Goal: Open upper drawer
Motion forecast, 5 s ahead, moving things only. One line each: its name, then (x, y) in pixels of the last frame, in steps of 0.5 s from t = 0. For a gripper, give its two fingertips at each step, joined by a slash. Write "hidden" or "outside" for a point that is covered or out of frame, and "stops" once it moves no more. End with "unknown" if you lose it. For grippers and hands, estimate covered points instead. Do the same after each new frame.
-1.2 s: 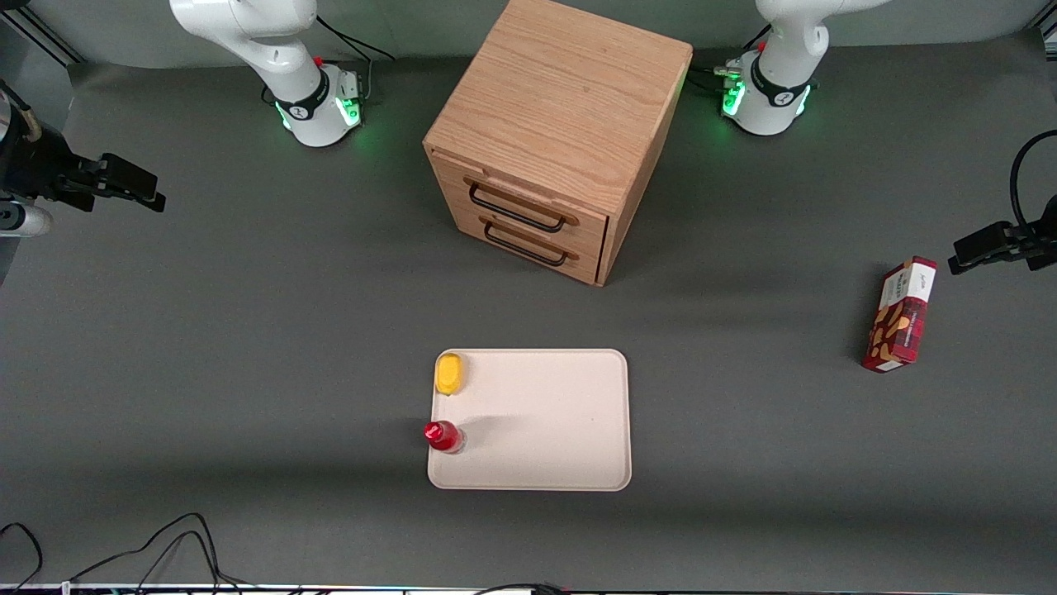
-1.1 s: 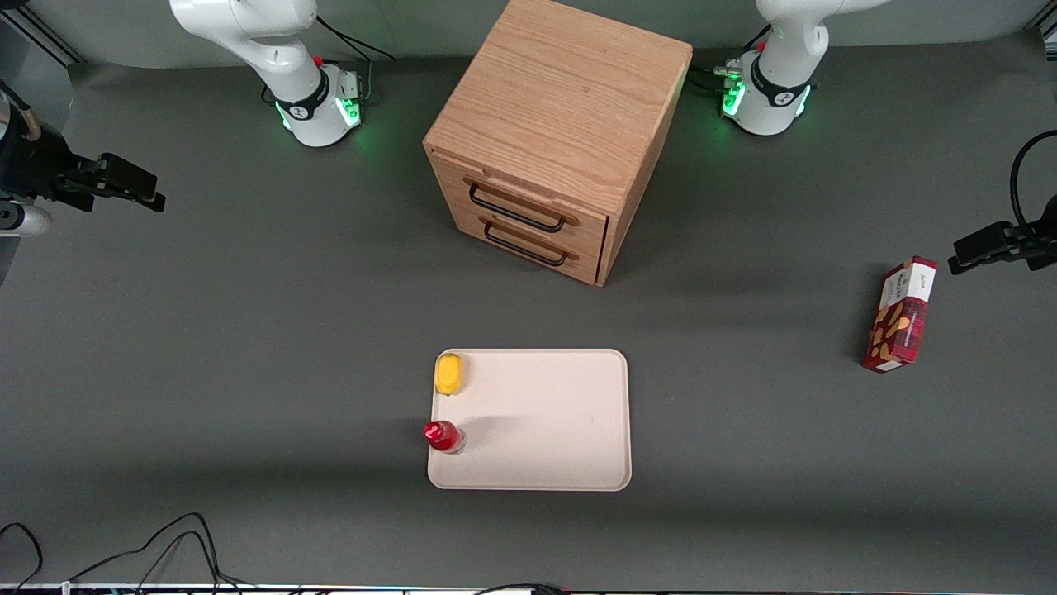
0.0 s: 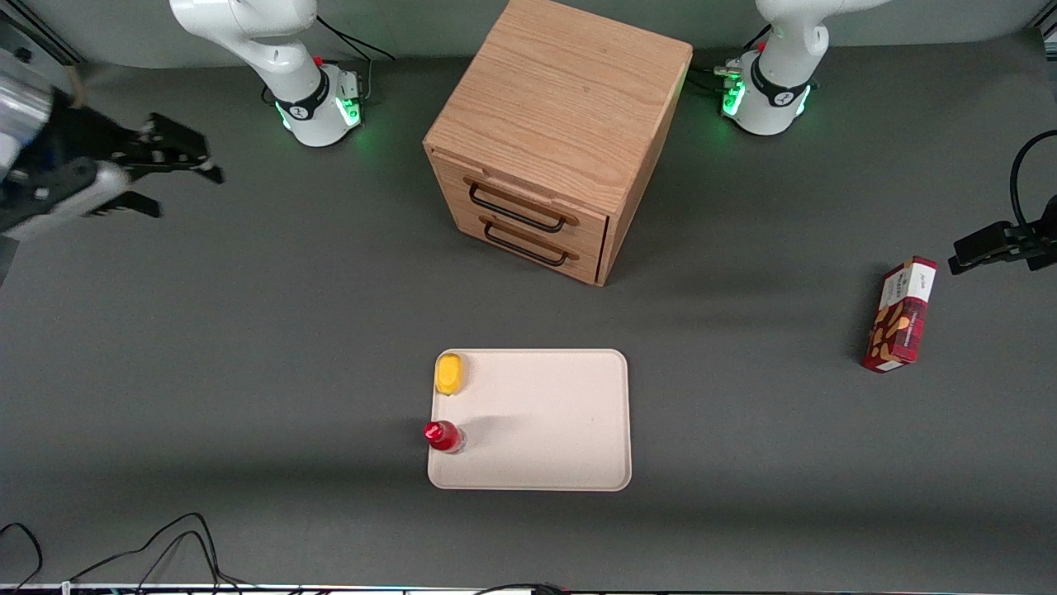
upper wooden drawer: (550, 142) (550, 142) (550, 142) (550, 142) (550, 142) (550, 142) (537, 170) (517, 206) (502, 229) (489, 242) (480, 248)
gripper: (165, 211)/(221, 180) (336, 224)/(363, 171) (447, 250)/(467, 202) (489, 252)/(508, 206) (500, 247)/(521, 203) (495, 252)/(516, 209) (483, 290)/(506, 249) (469, 324)/(493, 285) (455, 341)/(480, 303) (427, 359)/(454, 322) (422, 363)/(449, 326)

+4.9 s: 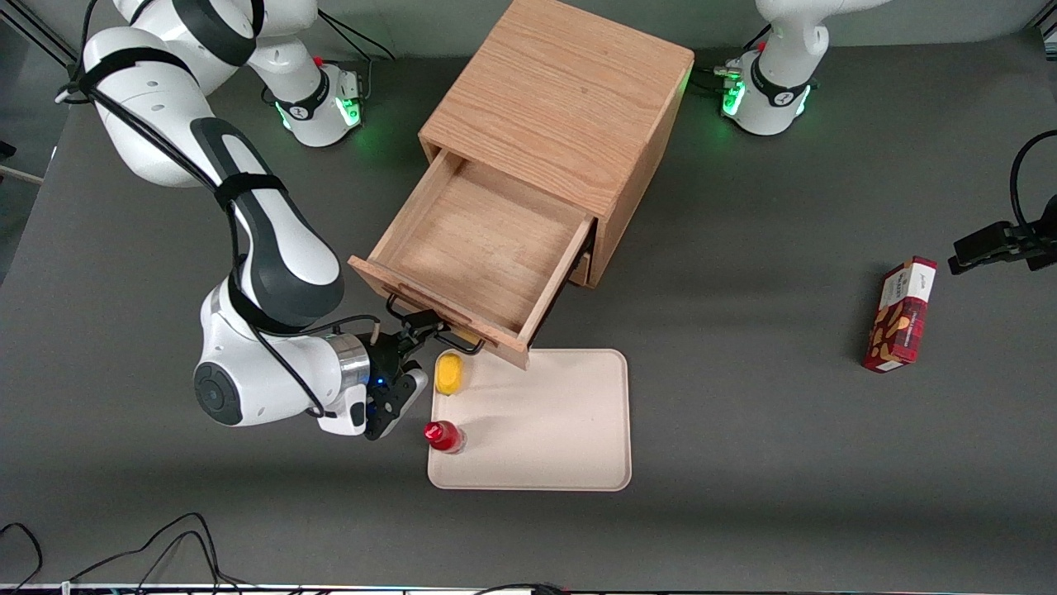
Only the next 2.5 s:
gripper: (420, 363)/(448, 327) (428, 361)/(455, 322) (419, 359)/(447, 321) (396, 367)/(426, 329) (371, 369)/(404, 327) (243, 318)/(294, 271)

